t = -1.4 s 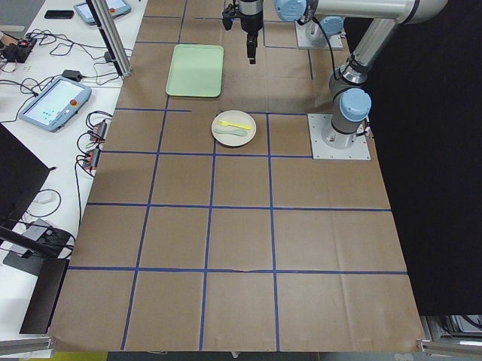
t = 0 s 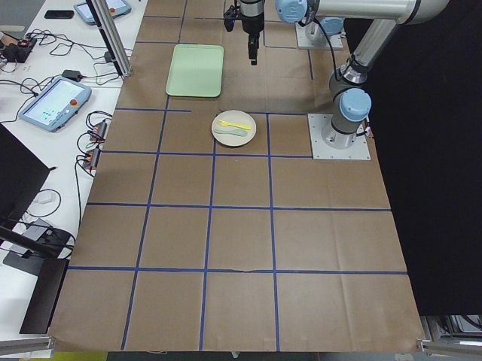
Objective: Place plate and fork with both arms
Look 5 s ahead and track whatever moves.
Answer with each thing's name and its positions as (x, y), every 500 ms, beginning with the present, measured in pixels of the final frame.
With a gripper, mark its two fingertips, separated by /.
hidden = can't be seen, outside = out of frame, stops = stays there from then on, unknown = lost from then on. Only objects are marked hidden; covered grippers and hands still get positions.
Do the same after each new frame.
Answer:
round cream plate: (234, 129) (234, 129) (234, 129) (234, 129) (234, 129) (234, 129) (234, 129) (234, 128) (233, 126) (232, 124) (218, 102)
robot's left gripper: (254, 65)/(256, 50) (254, 72)/(257, 56) (254, 99)/(256, 81) (248, 123)/(249, 105) (236, 139)/(237, 120) (233, 152)/(234, 133) (231, 154)/(232, 136) (231, 150)/(232, 142) (232, 147)/(232, 144) (230, 142)/(230, 141) (224, 126)/(224, 125)

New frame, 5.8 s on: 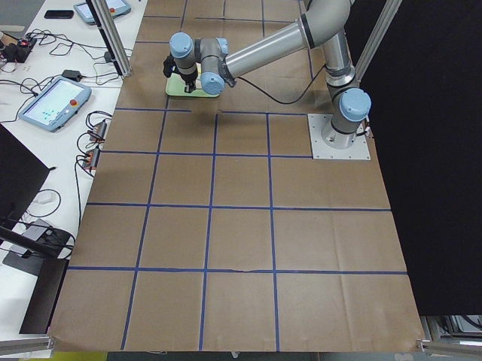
robot's left gripper: (194, 90)/(194, 89) (186, 83)/(186, 82) (187, 83)/(187, 82) (189, 82)/(189, 82) (190, 81)/(191, 80) (190, 79)/(192, 66) (207, 60)/(211, 44) (236, 50)/(239, 35) (258, 63)/(258, 47) (258, 69)/(257, 54) (247, 65)/(246, 51)
robot's right gripper: outside outside outside outside outside outside outside outside outside (211, 1)/outside (203, 21)/(205, 10)

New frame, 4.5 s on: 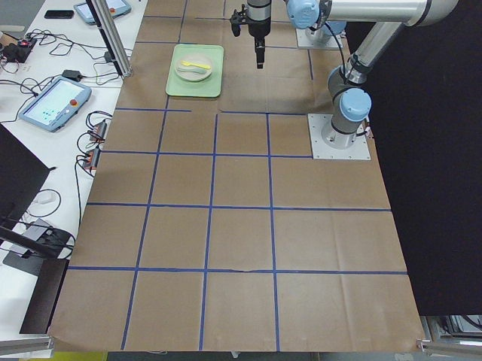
robot's left gripper: (259, 69)/(258, 54) (247, 66)/(246, 51) (240, 60)/(240, 45) (240, 60)/(240, 46) (240, 61)/(241, 47) stops
robot's right gripper: (212, 0)/outside (203, 20)/(205, 9) (197, 42)/(199, 31) (194, 54)/(196, 44) (194, 58)/(195, 53) (193, 62)/(195, 58) (193, 65)/(195, 61) (194, 68)/(196, 64) (195, 69)/(196, 64) (194, 67)/(195, 65) (192, 64)/(192, 63)

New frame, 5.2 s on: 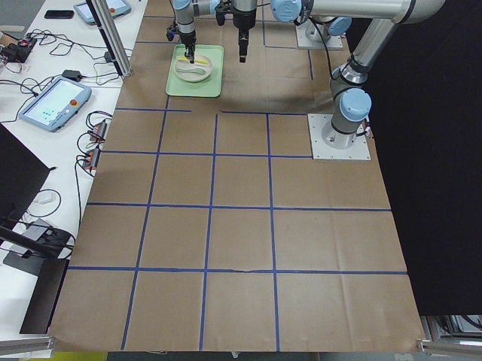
yellow fork: (192, 60) (193, 52) (194, 45) (194, 47) (195, 49) (196, 51) stops
robot's right gripper: (192, 63)/(192, 62) (192, 54)/(192, 53) (194, 47)/(194, 46) (195, 46)/(195, 45) (195, 51)/(195, 50) (195, 53)/(195, 52) (193, 51)/(194, 43) (195, 36)/(197, 26) (206, 8)/outside outside outside

